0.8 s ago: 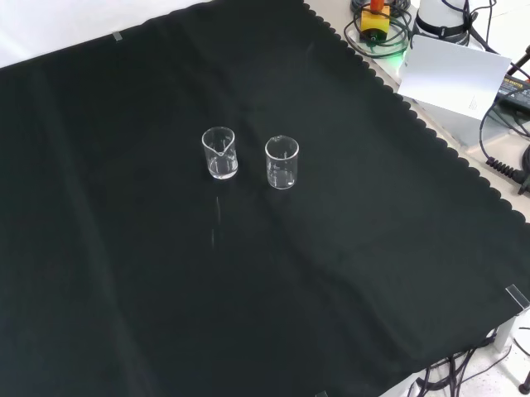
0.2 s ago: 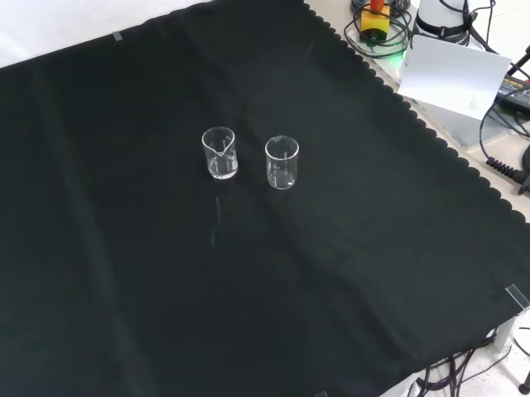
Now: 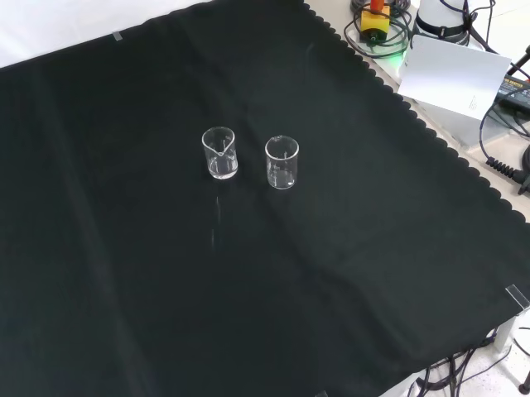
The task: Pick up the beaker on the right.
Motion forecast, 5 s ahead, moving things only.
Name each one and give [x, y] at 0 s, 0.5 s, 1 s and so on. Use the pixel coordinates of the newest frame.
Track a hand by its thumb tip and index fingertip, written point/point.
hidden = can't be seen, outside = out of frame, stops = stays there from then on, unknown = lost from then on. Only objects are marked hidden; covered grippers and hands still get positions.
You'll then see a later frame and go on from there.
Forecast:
white and black robot hand: outside outside outside [239, 26]/[180, 17] [243, 54]/[180, 44] [248, 80]/[183, 73] [247, 97]/[184, 94] [245, 109]/[184, 109] [247, 119]/[185, 122] [246, 127]/[185, 133] [248, 136]/[186, 144]

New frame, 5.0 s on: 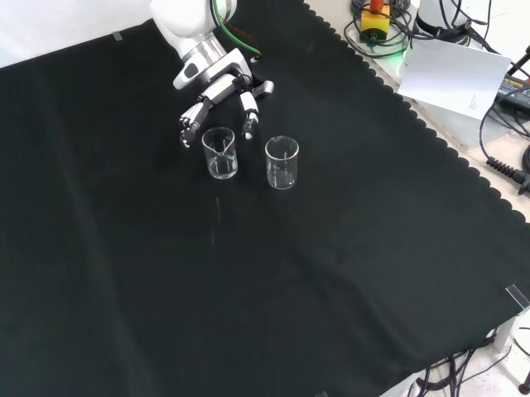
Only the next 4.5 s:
clear glass beaker: [220, 153] [220, 153] [220, 153] [220, 153] [220, 153] [223, 154] [224, 155] [224, 155] [220, 149] [214, 128]
white and black robot hand: [248, 136]/[186, 144] [247, 141]/[187, 148] [245, 146]/[188, 151] [244, 149]/[187, 155] [245, 152]/[190, 162] [247, 157]/[195, 168] [247, 158]/[198, 168] [245, 158]/[202, 168] [245, 153]/[202, 161] [239, 134]/[195, 139]

